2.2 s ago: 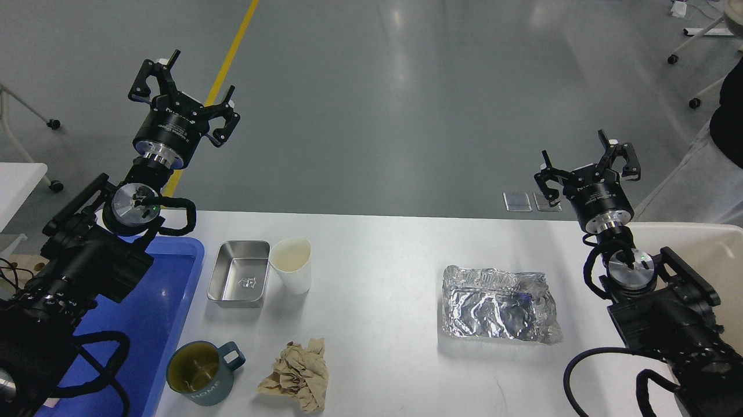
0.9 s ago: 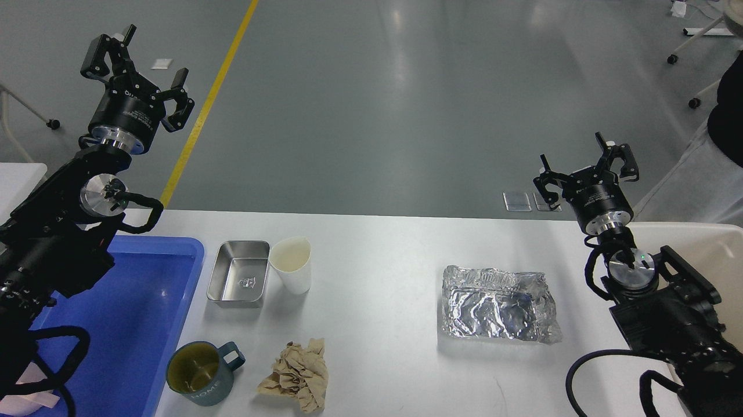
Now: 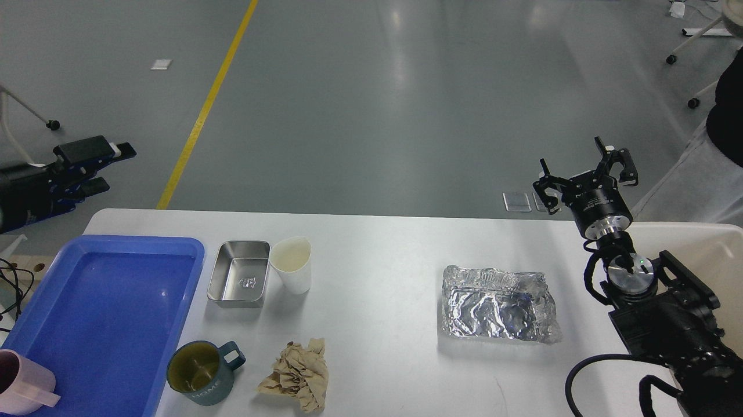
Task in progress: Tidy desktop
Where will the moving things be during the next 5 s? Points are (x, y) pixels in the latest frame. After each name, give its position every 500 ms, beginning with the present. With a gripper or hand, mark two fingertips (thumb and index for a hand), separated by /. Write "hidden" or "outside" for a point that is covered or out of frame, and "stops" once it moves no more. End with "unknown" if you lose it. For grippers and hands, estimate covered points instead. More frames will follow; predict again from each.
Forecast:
dark green mug: (203, 372) (203, 372) (203, 372) (203, 372) (203, 372) (203, 372) (203, 372) (201, 377) (196, 388) (189, 366) (143, 337)
robot's left gripper: (131, 157)/(103, 185) (97, 245)/(54, 251) (61, 244)/(14, 249) (77, 241)/(31, 245) (141, 305)/(102, 296) (156, 352)/(119, 338) (186, 346)/(151, 334) (202, 359)/(179, 350) (184, 373)/(184, 373) (172, 361)/(172, 361) (128, 325)/(128, 325)
robot's right gripper: (591, 136)/(542, 156) (585, 141)/(538, 164) (572, 142)/(526, 165) (567, 142)/(522, 166) (571, 147)/(526, 171) (571, 147)/(525, 171) (572, 152)/(527, 175) stops

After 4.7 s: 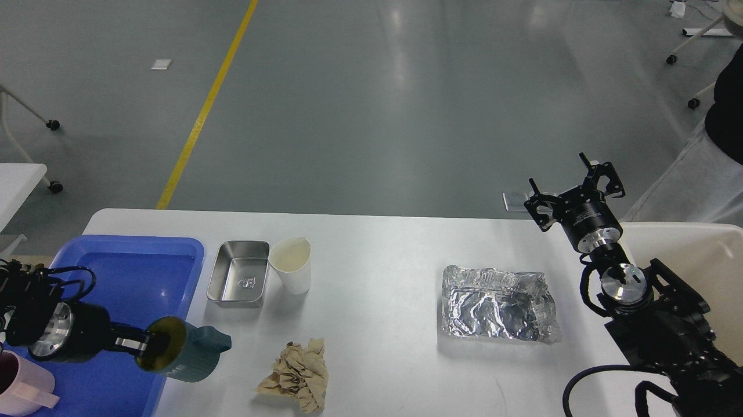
dark green mug: (182, 349) (119, 334) (103, 360) (93, 381) (96, 382) stops
robot's left gripper: (164, 335)/(164, 335) (94, 326)/(94, 326) (47, 350)/(47, 350) (67, 381)/(66, 381) (76, 378)/(65, 379) (82, 370)/(41, 375) (78, 333)/(29, 339) (116, 227)/(74, 239) (97, 153)/(61, 175) (57, 102)/(28, 131) (129, 131)/(100, 155)

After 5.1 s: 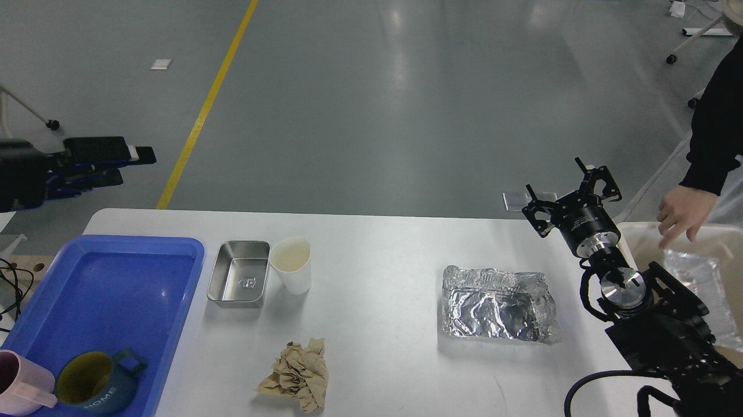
small steel tray: (239, 273) (239, 273) (239, 273) (239, 273) (239, 273) (239, 274) (245, 281) (249, 285) (231, 243) (203, 191) (122, 130)
hand on the right: (691, 240)/(661, 247) (690, 107)/(685, 115) (591, 92)/(583, 106) (455, 101)/(462, 108) (441, 55)/(446, 63) (157, 67)/(160, 74) outside outside outside outside outside
hand on the left: outside outside (543, 18)/(550, 23) (560, 46)/(567, 48) (322, 25)/(330, 30) outside outside outside outside outside outside
robot's left gripper: (152, 149)/(121, 169) (210, 236)/(176, 239) (188, 250)/(153, 251) (203, 257)/(172, 259) (226, 267)/(197, 268) (224, 270)/(207, 272) (219, 289)/(219, 289) (218, 295)/(218, 295) (183, 267)/(183, 267) (194, 200)/(194, 200) (93, 157)/(93, 157)

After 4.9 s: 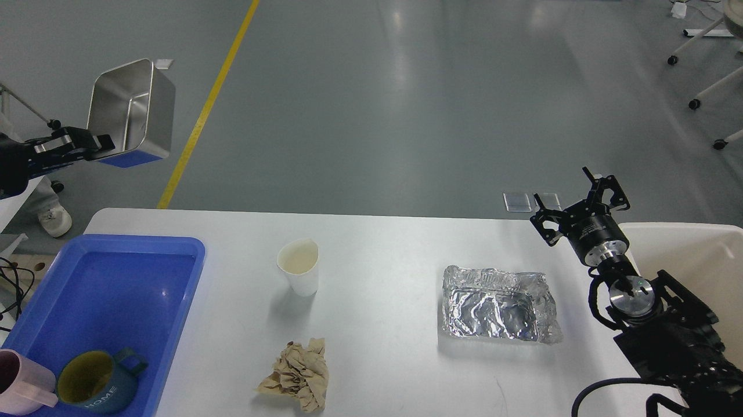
small steel tray: (131, 112) (87, 194) (96, 250) (110, 280) (113, 285) (113, 281) (113, 277) (126, 280) (132, 285) stops
robot's left gripper: (108, 141)/(108, 141) (65, 223)/(65, 223) (77, 290)/(77, 290) (95, 306)/(94, 308) (97, 310)/(92, 314) (106, 298)/(83, 316) (110, 292)/(77, 319) (110, 306)/(110, 306) (114, 291)/(85, 315) (124, 268)/(89, 299) (137, 147)/(114, 182)

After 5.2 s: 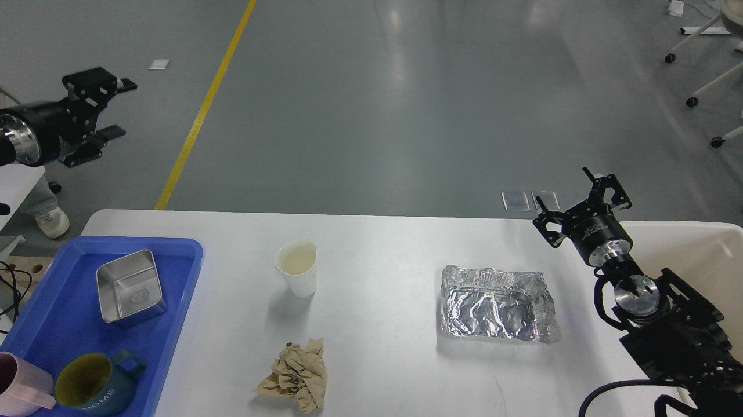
robot's left gripper: (132, 79)/(122, 123) (102, 5)/(137, 59) (79, 72)/(138, 96) (99, 101)/(156, 121) (81, 95)/(142, 114) (79, 67)/(141, 89) (82, 65)/(144, 87) (83, 68)/(145, 90) (85, 72)/(146, 94) (87, 74)/(147, 96) (91, 76)/(150, 98)
robot's right gripper: (580, 166)/(538, 193) (584, 165)/(542, 191) (598, 160)/(554, 186) (629, 155)/(580, 177) (600, 146)/(557, 176) (566, 192)/(555, 234) (692, 177)/(710, 213) outside outside (657, 254)/(693, 266) (588, 274)/(622, 285)

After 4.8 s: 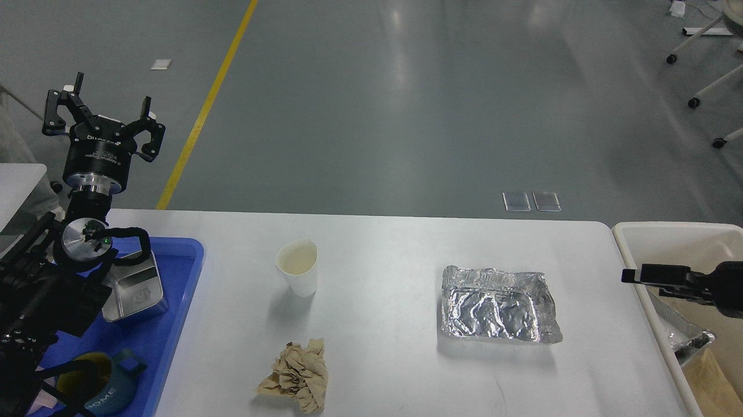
crinkled foil tray: (499, 305) (499, 305) (499, 305) (499, 305) (499, 305) (498, 304) (495, 302) (512, 300) (512, 269) (521, 259) (513, 232)
robot's left gripper: (88, 75)/(148, 97) (103, 79)/(160, 103) (108, 81)/(164, 106) (104, 82)/(161, 107) (106, 82)/(162, 106) (106, 81)/(163, 106) (108, 82)/(165, 107) (113, 85)/(168, 110) (125, 92)/(177, 119) (132, 95)/(183, 122) (135, 95)/(185, 123)
robot's right gripper: (612, 274)/(647, 285) (554, 283)/(589, 290) (528, 282)/(562, 285) (525, 297)/(559, 299) (523, 317)/(540, 316) (530, 318)/(530, 318) (512, 301)/(512, 301) (545, 281)/(545, 281) (536, 265)/(536, 265) (562, 284)/(562, 284) (542, 238)/(542, 238)

